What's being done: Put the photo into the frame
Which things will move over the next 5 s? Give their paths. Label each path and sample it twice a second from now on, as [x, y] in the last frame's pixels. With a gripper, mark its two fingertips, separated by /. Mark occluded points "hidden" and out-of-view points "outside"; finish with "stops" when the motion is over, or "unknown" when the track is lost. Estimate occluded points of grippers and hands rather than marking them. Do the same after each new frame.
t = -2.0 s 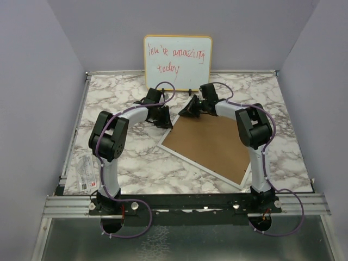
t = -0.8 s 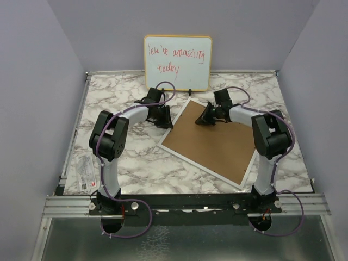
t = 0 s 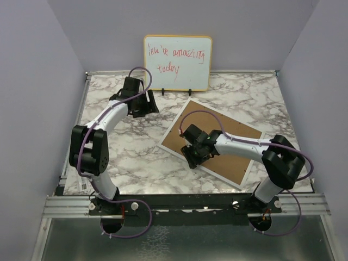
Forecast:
white picture frame with photo: [213, 139] [213, 139] [213, 140] [207, 140] [204, 139] [206, 138] [214, 137] [201, 131] [188, 126] [177, 123] [175, 127]
robot's left gripper: [146, 115]/[159, 111] [144, 122]/[157, 118] [143, 134]/[158, 128] [160, 140]/[171, 132] [170, 139]/[173, 136] [168, 139]/[172, 135] [169, 133]/[173, 127] [151, 106]/[162, 93] [102, 76]/[115, 59] [112, 92]/[126, 77] [113, 72]/[133, 73]
robot's right gripper: [191, 166]/[199, 162] [196, 165]/[197, 164] [189, 156]/[189, 156] [180, 153]/[180, 153] [174, 152]/[183, 147] [180, 158]/[189, 151] [196, 148]/[197, 147] [191, 138]/[192, 137] [179, 116]/[181, 115] [178, 107]/[180, 106] [175, 111]/[176, 109]

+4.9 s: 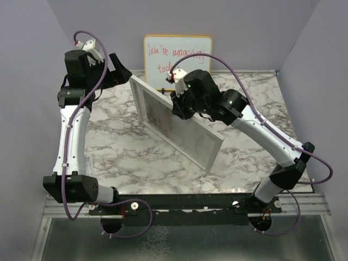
white picture frame with photo: [175, 126] [176, 128] [177, 128] [177, 128] [176, 127] [173, 127] [174, 126] [177, 130] [177, 136] [176, 140] [177, 145]
robot's left gripper: [113, 77]/[131, 73] [131, 72]/[145, 87] [156, 84]/[161, 106] [162, 102]/[165, 116] [160, 104]/[162, 115] [159, 101]/[163, 110] [157, 102]/[164, 109] [154, 111]/[160, 114] [153, 119]/[158, 121] [150, 119]/[157, 122] [142, 115]/[153, 117]
robot's right gripper: [174, 110]/[176, 109] [176, 111]/[177, 110] [178, 112]/[179, 110] [178, 114]/[178, 112] [182, 113]/[184, 104] [188, 103]/[193, 94] [204, 87]/[214, 87] [210, 134]/[218, 139] [216, 154]/[225, 160] [209, 152]/[218, 158] [208, 152]/[217, 158]

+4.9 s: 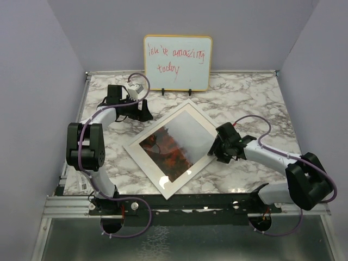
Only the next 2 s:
white picture frame with photo: [177, 146] [175, 141] [183, 145] stops
robot's left gripper: [143, 114]/[153, 117] [146, 125]/[152, 125] [149, 145]/[154, 144] [137, 137]/[153, 136] [116, 119]/[136, 114]
robot's right gripper: [209, 153]/[218, 159] [207, 143]/[215, 148] [213, 132]/[220, 136] [221, 112]/[230, 116] [253, 108]/[270, 120]

